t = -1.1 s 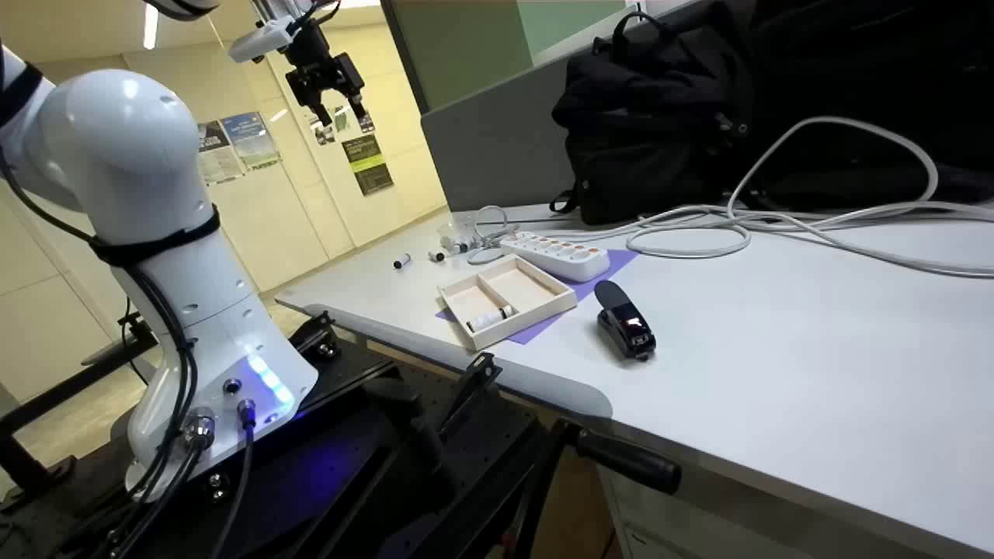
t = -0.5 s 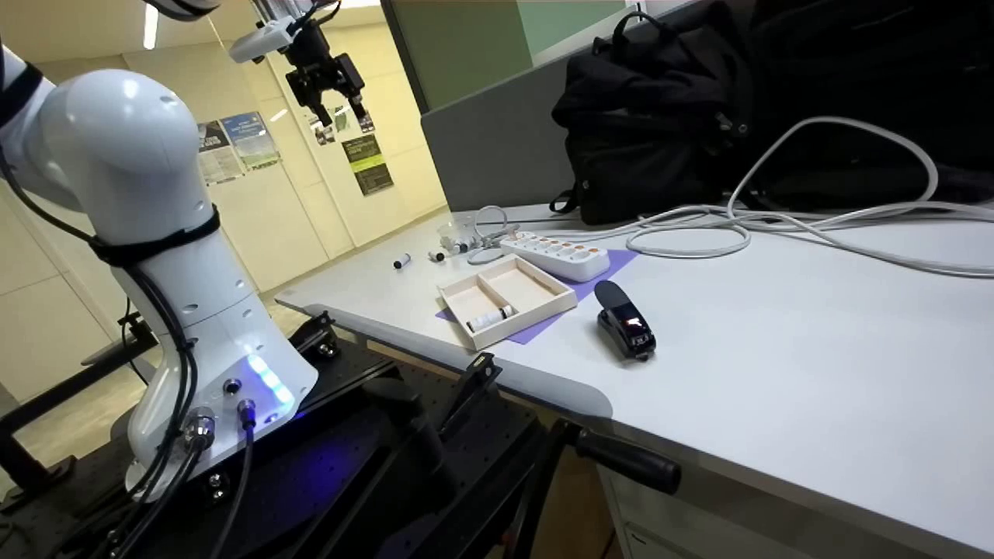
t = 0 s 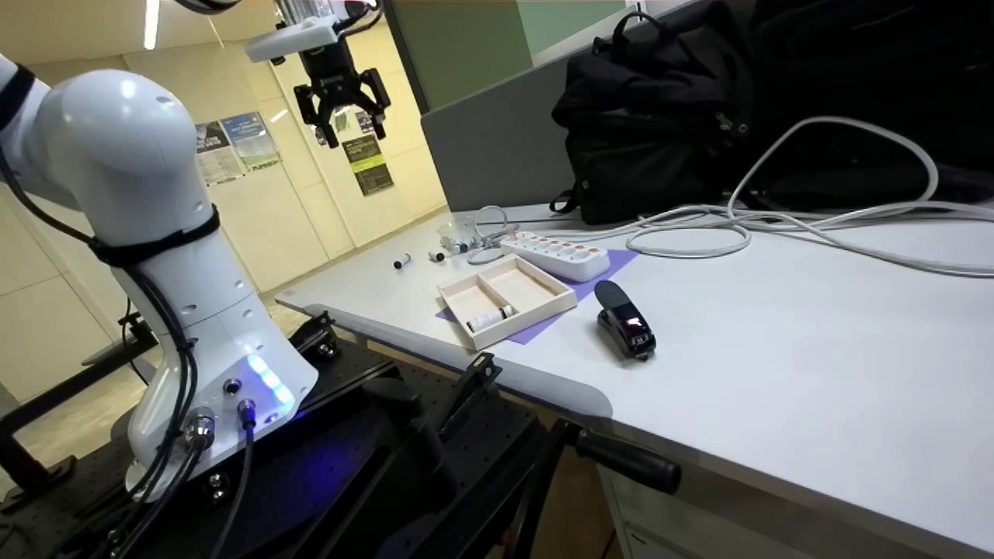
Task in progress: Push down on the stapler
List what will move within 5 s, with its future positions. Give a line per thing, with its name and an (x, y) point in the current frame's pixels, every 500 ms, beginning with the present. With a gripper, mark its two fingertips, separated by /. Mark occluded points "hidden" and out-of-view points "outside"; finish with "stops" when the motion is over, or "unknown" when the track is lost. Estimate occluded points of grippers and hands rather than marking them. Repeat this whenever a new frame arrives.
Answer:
robot gripper: (334, 146)/(382, 137) (355, 149)/(406, 134) (376, 152)/(430, 130) (474, 183)/(503, 171) (562, 210)/(569, 207) (579, 212)/(585, 210) (590, 228)/(596, 225) (601, 252)/(607, 250) (619, 257)/(627, 256) (624, 287)/(631, 285) (614, 282)/(622, 281)

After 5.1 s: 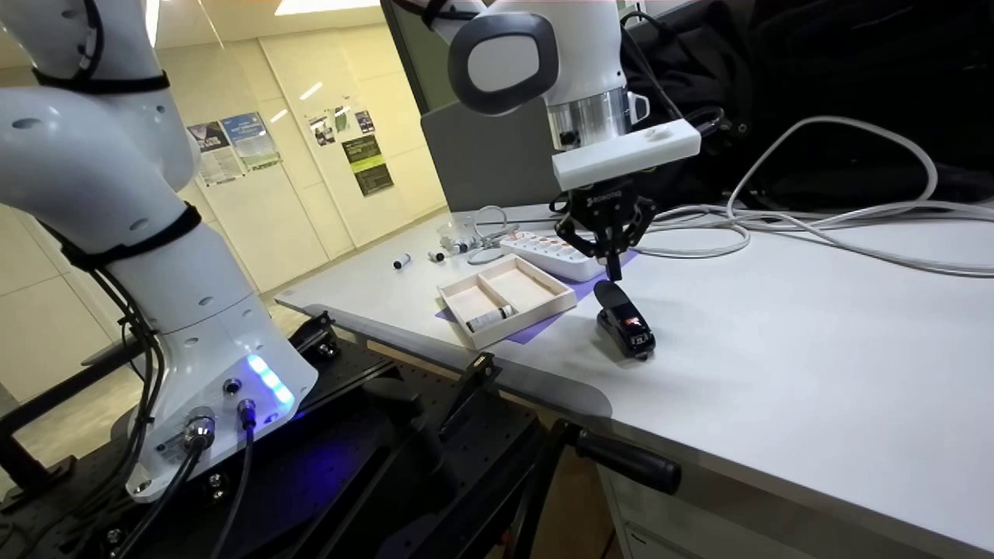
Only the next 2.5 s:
black stapler: (626, 320) (628, 323) (629, 325) (633, 326) (644, 319) (652, 314)
robot gripper: (612, 281)/(620, 279) (610, 289)/(618, 287) (609, 297)/(616, 295) (610, 295)/(618, 293) (623, 256)/(631, 255) (634, 225)/(641, 224)

